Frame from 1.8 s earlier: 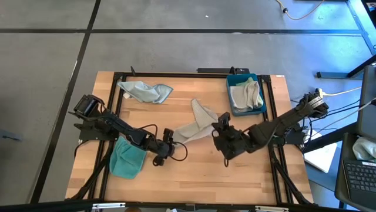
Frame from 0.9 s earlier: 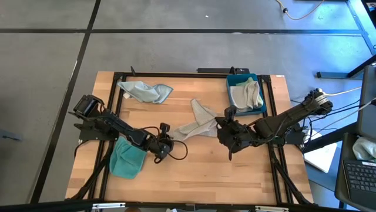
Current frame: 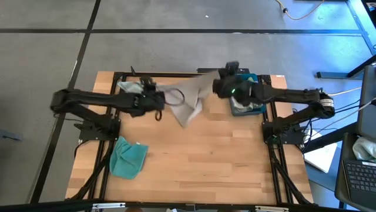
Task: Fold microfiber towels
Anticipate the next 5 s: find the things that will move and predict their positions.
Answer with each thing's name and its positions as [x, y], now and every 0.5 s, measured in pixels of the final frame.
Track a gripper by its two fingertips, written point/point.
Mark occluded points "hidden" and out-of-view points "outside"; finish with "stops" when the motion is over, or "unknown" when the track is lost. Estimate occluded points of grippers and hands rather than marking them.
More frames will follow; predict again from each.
grey waffle towel: [186, 98] [190, 115] [193, 132] [196, 143] [197, 144] [197, 140] [196, 138] stops
robot's left gripper: [156, 84]/[156, 84] [154, 78]/[154, 78] [161, 129]/[161, 129] [162, 163]/[162, 163] [167, 144]/[167, 144] [170, 128]/[170, 128] [167, 125]/[167, 125] [167, 125]/[167, 125] [166, 118]/[166, 121] [171, 121]/[171, 126] [165, 112]/[166, 119]
robot's right gripper: [219, 71]/[219, 71] [219, 71]/[219, 71] [231, 126]/[231, 126] [233, 160]/[233, 159] [229, 140]/[229, 139] [227, 124]/[227, 123] [226, 120]/[226, 120] [225, 121]/[225, 121] [225, 121]/[225, 116] [220, 125]/[220, 119] [222, 130]/[222, 124]

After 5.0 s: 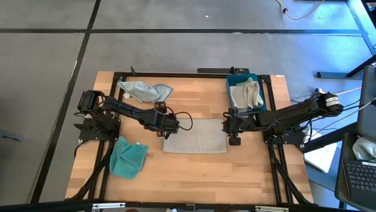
grey waffle towel: [194, 136] [194, 136] [194, 136] [194, 136] [195, 136] [196, 137] [197, 140] [195, 144] [193, 146] [193, 150] [194, 153]
robot's left gripper: [165, 112]/[166, 119] [171, 126]/[171, 134] [168, 147]/[166, 155] [166, 146]/[165, 153] [165, 146]/[165, 149] [173, 149]/[173, 149] [174, 160]/[174, 160] [171, 166]/[171, 166] [170, 172]/[170, 172] [165, 160]/[164, 162] [159, 169]/[157, 173]
robot's right gripper: [222, 130]/[222, 124] [225, 152]/[222, 146] [220, 156]/[219, 150] [215, 155]/[214, 148] [213, 153]/[213, 147] [198, 160]/[198, 153] [181, 168]/[182, 158] [172, 174]/[172, 165] [171, 170]/[171, 166] [176, 180]/[176, 180] [180, 183]/[180, 183]

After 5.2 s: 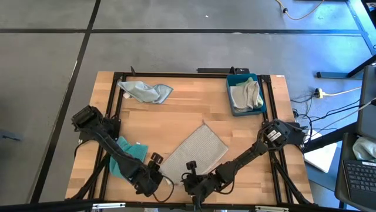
grey waffle towel: [194, 154] [194, 154] [195, 152] [197, 150] [198, 150] [199, 152] [203, 154] [207, 150] [208, 149] stops
robot's left gripper: [158, 170]/[156, 175] [163, 167]/[159, 173] [168, 167]/[165, 172] [168, 168]/[165, 173] [170, 165]/[168, 171] [168, 170]/[168, 170] [180, 168]/[180, 168] [191, 155]/[191, 155] [197, 143]/[197, 143] [199, 140]/[199, 140] [199, 136]/[199, 137]
robot's right gripper: [181, 183]/[181, 182] [180, 181]/[180, 180] [178, 173]/[178, 173] [180, 165]/[180, 164] [180, 164]/[180, 164] [183, 165]/[183, 164] [199, 176]/[199, 176] [213, 165]/[213, 164] [219, 149]/[219, 149] [221, 146]/[221, 146] [221, 145]/[222, 144]

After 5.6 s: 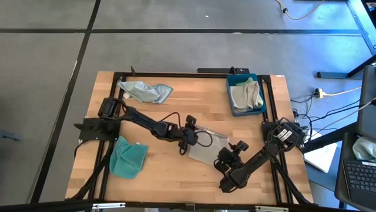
grey waffle towel: [209, 147] [209, 147] [209, 147] [209, 146] [209, 145] [209, 145] [210, 143] [211, 141] [213, 136] [216, 119] [219, 102]
robot's left gripper: [198, 129]/[197, 133] [195, 149]/[193, 153] [193, 150]/[191, 154] [194, 160]/[191, 163] [197, 155]/[194, 159] [195, 156]/[193, 159] [195, 153]/[193, 157] [193, 149]/[192, 153] [184, 154]/[183, 157] [182, 158]/[181, 161] [182, 158]/[181, 162]
robot's right gripper: [225, 148]/[230, 143] [220, 160]/[224, 155] [212, 170]/[215, 161] [215, 167]/[216, 159] [209, 166]/[210, 159] [204, 159]/[207, 150] [205, 156]/[206, 150] [206, 153]/[206, 153] [207, 144]/[207, 144] [212, 112]/[212, 112] [215, 92]/[215, 92]

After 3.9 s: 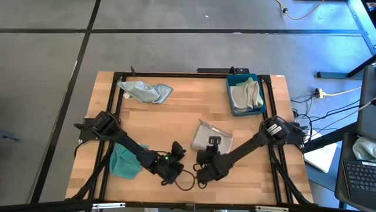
grey waffle towel: [212, 140] [215, 123] [218, 106] [225, 99] [239, 98] [246, 97] [249, 96] stops
robot's left gripper: [186, 152]/[184, 155] [182, 158]/[181, 161] stops
robot's right gripper: [208, 147]/[208, 147] [211, 120]/[211, 120] [215, 94]/[215, 93] [225, 89]/[225, 89] [250, 86]/[250, 86] [255, 86]/[255, 86] [256, 87]/[259, 86] [253, 86]/[260, 81] [253, 96]/[258, 92] [248, 105]/[253, 101] [247, 95]/[251, 91]

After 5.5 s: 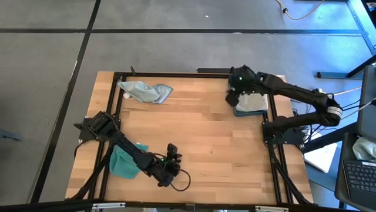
robot's left gripper: [182, 155]/[181, 160] [181, 165]/[179, 170] [154, 151]/[153, 157] [145, 149]/[145, 154] [147, 149]/[149, 153] [148, 147]/[152, 151] [148, 151]/[151, 155] [141, 148]/[145, 152] [142, 150]/[145, 153] [144, 151]/[145, 153] [152, 148]/[152, 148]
robot's right gripper: [228, 92]/[231, 87] [203, 126]/[203, 120] [202, 146]/[203, 140] [196, 147]/[197, 140] [198, 146]/[198, 140] [199, 140]/[198, 134] [200, 141]/[199, 135] [198, 138]/[197, 132] stops

